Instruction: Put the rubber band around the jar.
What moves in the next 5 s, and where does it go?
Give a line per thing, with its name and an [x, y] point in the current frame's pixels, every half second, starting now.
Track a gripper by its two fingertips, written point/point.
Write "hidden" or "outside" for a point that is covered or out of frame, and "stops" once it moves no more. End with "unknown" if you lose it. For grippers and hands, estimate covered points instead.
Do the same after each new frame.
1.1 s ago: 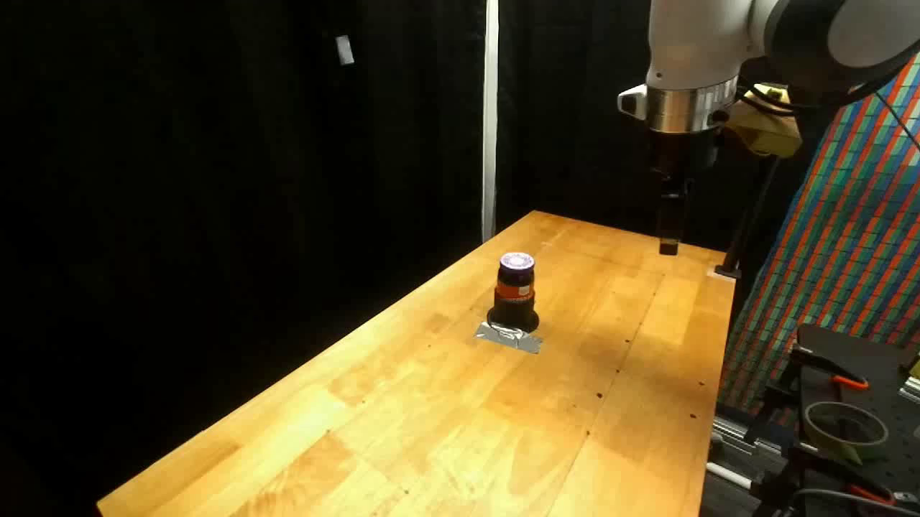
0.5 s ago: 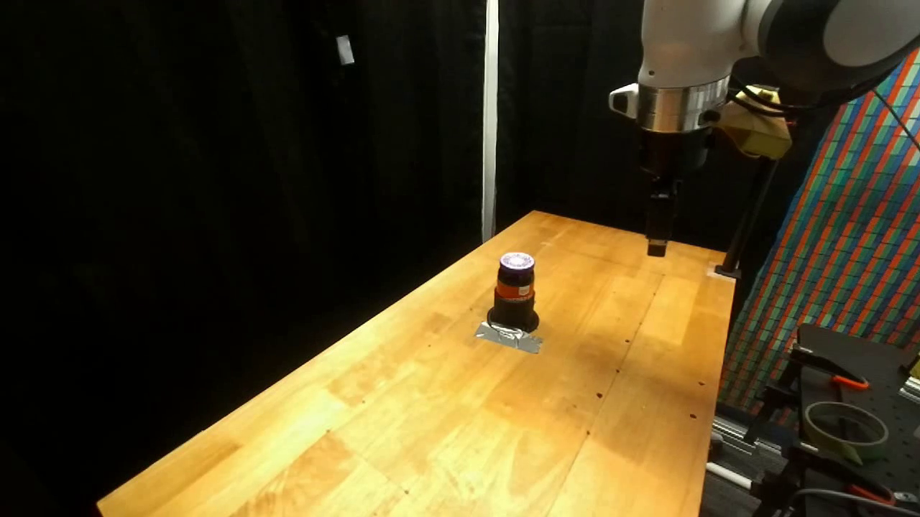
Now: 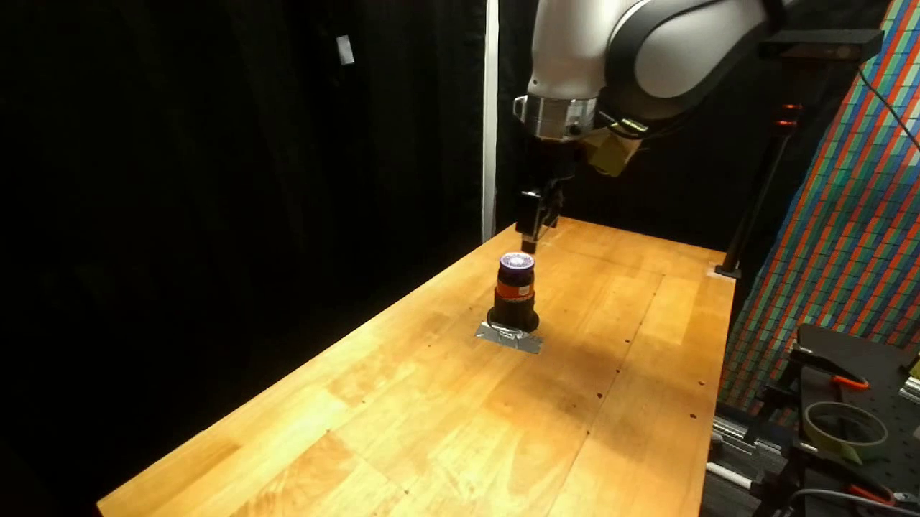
thin rubber band: [540, 231] [505, 245] [501, 257] [505, 264] [513, 266] [519, 266] [525, 267] stops
gripper: [550, 225]/[530, 250] [514, 239]/[495, 261] [509, 253]/[491, 273] [516, 262]/[499, 282] [523, 266]/[507, 285] [527, 264]/[510, 280] [542, 267]/[527, 281] [555, 275]/[541, 290] [555, 290]/[540, 308] [555, 293]/[550, 299] [549, 274]/[547, 276]

